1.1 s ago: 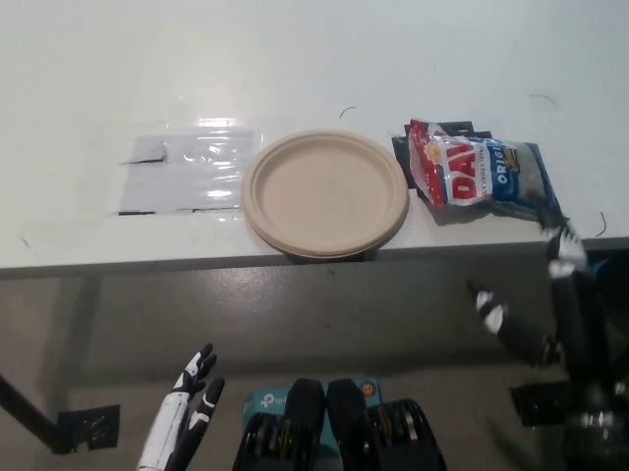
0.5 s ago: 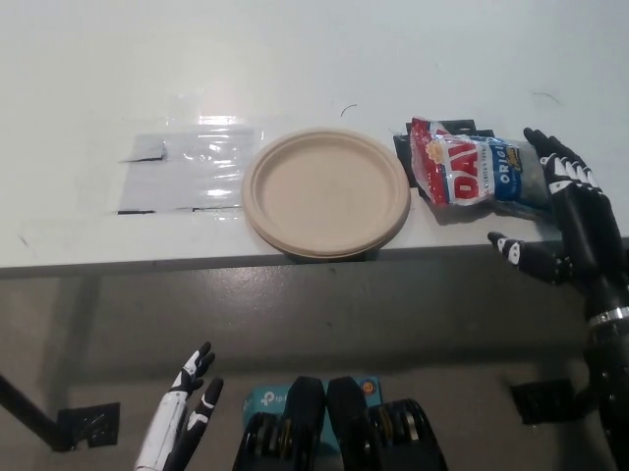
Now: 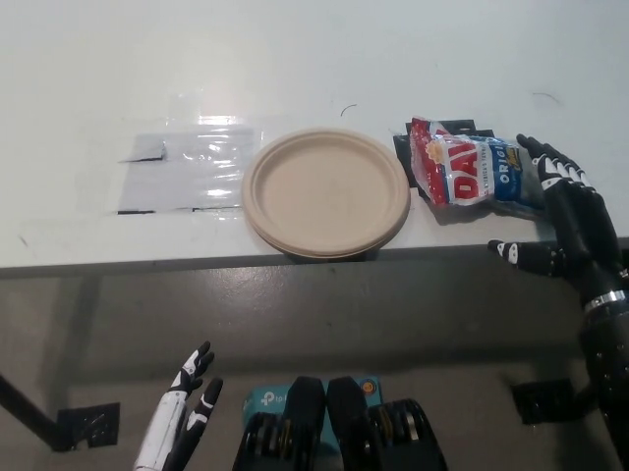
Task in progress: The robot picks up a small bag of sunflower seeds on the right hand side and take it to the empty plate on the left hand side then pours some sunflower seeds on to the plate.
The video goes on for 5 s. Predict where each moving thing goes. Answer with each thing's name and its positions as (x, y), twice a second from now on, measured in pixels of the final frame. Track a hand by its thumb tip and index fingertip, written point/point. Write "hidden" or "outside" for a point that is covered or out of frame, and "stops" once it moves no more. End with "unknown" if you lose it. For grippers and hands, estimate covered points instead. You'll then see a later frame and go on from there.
red and blue sunflower seed bag: (480, 171) (480, 171) (480, 171) (480, 171) (480, 171) (480, 171) (479, 166) (479, 154) (477, 147) (460, 133) (435, 106)
left white robot hand: (218, 379)/(207, 342) (218, 379)/(207, 342) (218, 379)/(207, 342) (215, 378)/(204, 341) (215, 377)/(203, 340) (214, 376)/(202, 339) (212, 376)/(201, 339) (206, 372)/(197, 332) (195, 361)/(187, 315) (190, 360)/(182, 312) (187, 359)/(179, 311)
right black robot hand: (488, 244)/(518, 135) (488, 229)/(519, 118) (483, 224)/(513, 114) (481, 219)/(507, 112) (480, 221)/(503, 117) (481, 223)/(504, 122) (477, 204)/(497, 117) (474, 179)/(488, 123) (472, 170)/(486, 124) (456, 161)/(471, 109) (436, 135)/(451, 81)

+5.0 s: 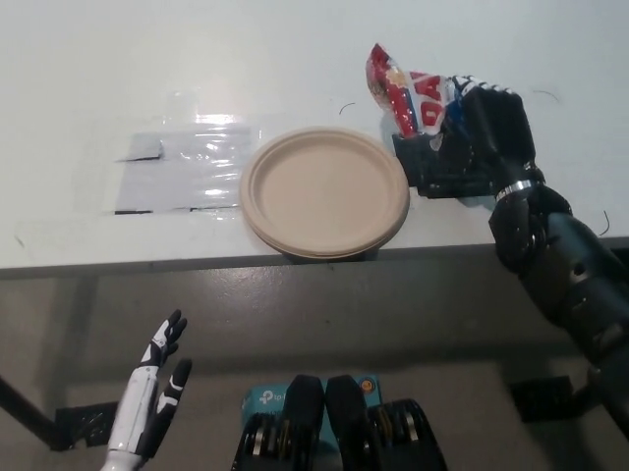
red and blue sunflower seed bag: (435, 106) (397, 120) (376, 121) (379, 113) (400, 102) (446, 118) (441, 151) (439, 162) stops
left white robot hand: (187, 359)/(179, 311) (184, 356)/(175, 307) (184, 353)/(175, 304) (184, 350)/(175, 300) (185, 350)/(176, 299) (183, 351)/(173, 302) (180, 357)/(169, 308) (180, 358)/(168, 309) (181, 357)/(169, 308) (181, 352)/(170, 303) (184, 332)/(173, 283)
right black robot hand: (436, 135)/(451, 81) (414, 144)/(405, 88) (401, 137)/(377, 92) (402, 128)/(378, 87) (416, 124)/(404, 72) (445, 149)/(451, 91) (442, 175)/(440, 108) (437, 186)/(433, 125) (430, 190)/(426, 125) (437, 185)/(429, 110) (445, 197)/(453, 100)

